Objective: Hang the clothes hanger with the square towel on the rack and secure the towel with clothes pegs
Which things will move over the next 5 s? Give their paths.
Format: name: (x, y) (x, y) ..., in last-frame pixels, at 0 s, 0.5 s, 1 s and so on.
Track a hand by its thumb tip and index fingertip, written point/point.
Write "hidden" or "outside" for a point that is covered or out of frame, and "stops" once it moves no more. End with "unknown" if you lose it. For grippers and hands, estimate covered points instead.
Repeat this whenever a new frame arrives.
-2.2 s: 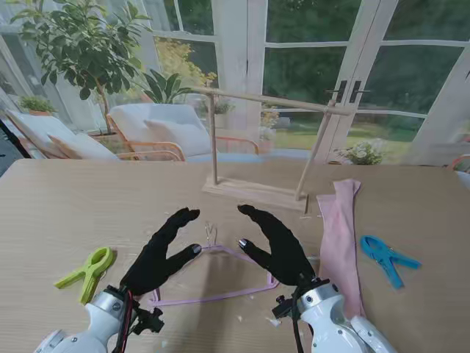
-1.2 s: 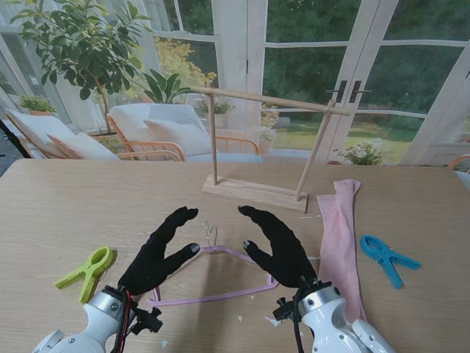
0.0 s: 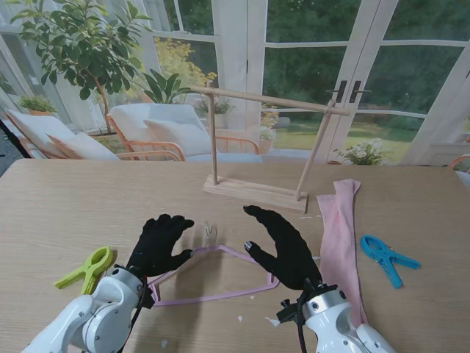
purple clothes hanger: (214, 273) (214, 273) (214, 273) (213, 273) (211, 266) (209, 257) (208, 249) (207, 244) stops
left robot hand: (192, 254)/(193, 223) (192, 256)/(195, 230) (195, 258)/(198, 238) (197, 256)/(199, 244) (198, 252)/(198, 242) (199, 248)/(198, 238) (200, 244)/(198, 233) (205, 238)/(201, 226) stops

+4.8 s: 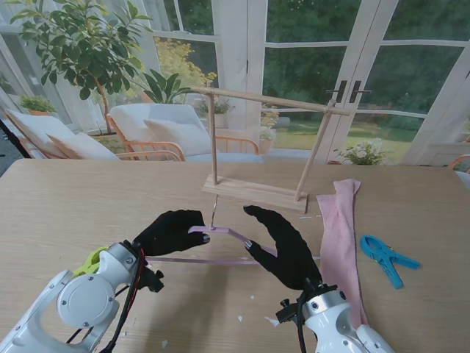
purple clothes hanger: (210, 244) (204, 237) (199, 229) (191, 225) (189, 224) (189, 224) (189, 224) (189, 222) (191, 220) (197, 216) (203, 212)
pink square towel: (340, 263) (340, 263) (340, 263) (340, 263) (340, 263) (340, 263) (340, 263) (342, 270) (336, 272) (322, 270) (308, 268)
left robot hand: (208, 239)/(203, 227) (202, 232)/(194, 220) (195, 224)/(185, 213) (188, 220)/(178, 210) (187, 219)/(175, 210) (187, 219)/(175, 209) (187, 218)/(175, 209) (187, 217)/(176, 208) (189, 214)/(178, 206) (194, 207)/(182, 201) (199, 201)/(187, 196)
right robot hand: (247, 243)/(245, 208) (259, 242)/(258, 209) (272, 240)/(272, 210) (296, 240)/(301, 215) (323, 235)/(333, 214) (326, 236)/(347, 215) (321, 243)/(344, 222) (327, 245)/(335, 225) (321, 241)/(325, 219) (312, 230)/(311, 209) (303, 221)/(298, 199)

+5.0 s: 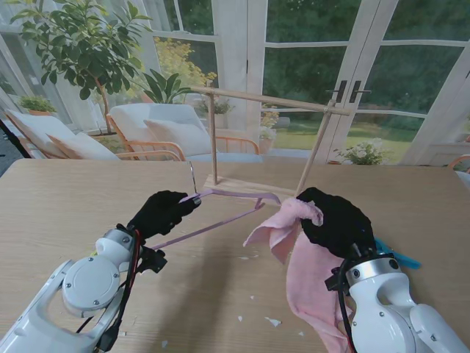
purple clothes hanger: (203, 212) (216, 218) (228, 225) (231, 227) (231, 222) (234, 219) (237, 216) (228, 204) (221, 195) (224, 186) (230, 169)
pink square towel: (308, 268) (283, 246) (267, 246) (261, 262) (260, 269) (257, 277) (254, 284) (248, 279) (243, 274) (242, 270) (245, 257)
left robot hand: (199, 201)/(187, 196) (212, 203)/(201, 200) (226, 206)/(217, 207) (227, 202)/(218, 204) (231, 198)/(221, 200) (233, 197)/(224, 198) (235, 195)/(226, 195) (227, 187)/(217, 186) (221, 183)/(209, 179) (224, 173)/(212, 169) (231, 153)/(219, 150)
right robot hand: (303, 221)/(298, 199) (286, 207)/(280, 180) (272, 203)/(267, 176) (264, 218)/(258, 196) (256, 226)/(255, 206) (244, 225)/(251, 205) (231, 222)/(248, 201) (237, 222)/(247, 200) (263, 213)/(264, 180) (265, 203)/(271, 164) (257, 223)/(266, 184)

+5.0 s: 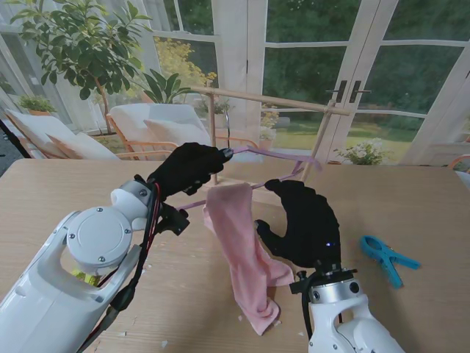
purple clothes hanger: (231, 168) (233, 166) (234, 164) (234, 172) (234, 183) (233, 186) (232, 175) (226, 163) (223, 160) (226, 164) (224, 173)
pink square towel: (245, 257) (246, 255) (245, 253) (241, 254) (240, 238) (239, 238) (236, 250) (230, 247) (229, 245) (230, 245) (244, 235)
left robot hand: (231, 152)/(220, 150) (233, 148)/(220, 147) (233, 146)/(221, 144) (236, 156)/(223, 153) (236, 168)/(223, 165) (232, 169)/(221, 167) (229, 154)/(218, 153) (222, 141)/(211, 140) (220, 141)/(209, 139) (224, 146)/(212, 144) (221, 153)/(210, 151)
right robot hand: (257, 224)/(266, 185) (254, 236)/(263, 207) (252, 243)/(261, 224) (244, 236)/(250, 217) (240, 206)/(249, 188) (237, 199)/(245, 182) (235, 223)/(243, 205) (233, 241)/(245, 216) (248, 227)/(243, 211) (242, 223)/(243, 209) (260, 204)/(262, 191)

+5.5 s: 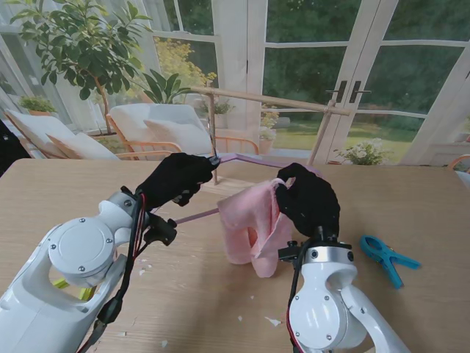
purple clothes hanger: (222, 182) (218, 175) (215, 169) (216, 169) (233, 190) (242, 202) (246, 206) (248, 207) (252, 207) (263, 196) (272, 176)
pink square towel: (256, 224) (257, 225) (257, 225) (251, 224) (253, 237) (254, 245) (257, 248) (258, 250) (260, 250) (268, 245) (277, 236)
left robot hand: (218, 160)/(207, 159) (212, 152)/(201, 151) (208, 146)/(197, 145) (214, 150)/(202, 147) (235, 175)/(223, 169) (243, 186)/(231, 178) (247, 187)/(235, 179) (248, 185)/(236, 176) (243, 182)/(248, 165) (218, 170)/(223, 141) (198, 197)/(204, 164)
right robot hand: (278, 187)/(280, 174) (281, 197)/(285, 184) (286, 206)/(292, 190) (290, 207)/(305, 177) (275, 196)/(287, 158) (256, 199)/(264, 175) (252, 194)/(265, 183) (258, 192)/(267, 185) (261, 191)/(271, 185) (275, 180)/(285, 175) (284, 158)/(295, 154)

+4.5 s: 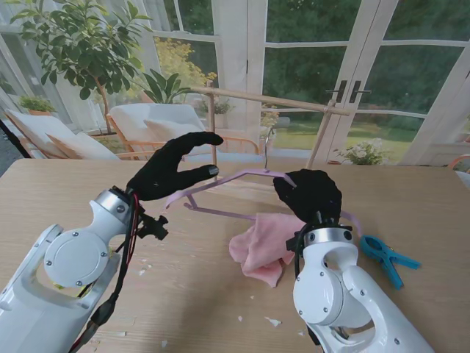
purple clothes hanger: (264, 196) (272, 175) (270, 165) (264, 160) (262, 159) (261, 159) (263, 159) (269, 161) (275, 165) (275, 176) (279, 179)
pink square towel: (268, 245) (278, 235) (281, 233) (279, 232) (278, 232) (278, 232) (275, 234) (272, 232) (269, 230) (264, 234) (239, 221)
left robot hand: (217, 170)/(222, 140) (198, 198)/(203, 165) (225, 227)/(227, 205) (237, 234)/(244, 205) (243, 233)/(250, 196) (248, 227)/(249, 207) (248, 225)/(245, 214) (246, 221)/(241, 211) (242, 216)/(237, 207) (245, 190)/(239, 180) (223, 163)/(217, 154)
right robot hand: (275, 179)/(286, 174) (284, 157)/(295, 153) (283, 146)/(295, 142) (278, 141)/(291, 136) (276, 138)/(289, 133) (275, 139)/(288, 134) (277, 140)/(290, 134) (282, 142)/(295, 137) (289, 145)/(301, 140) (288, 155)/(301, 151) (289, 160)/(303, 155)

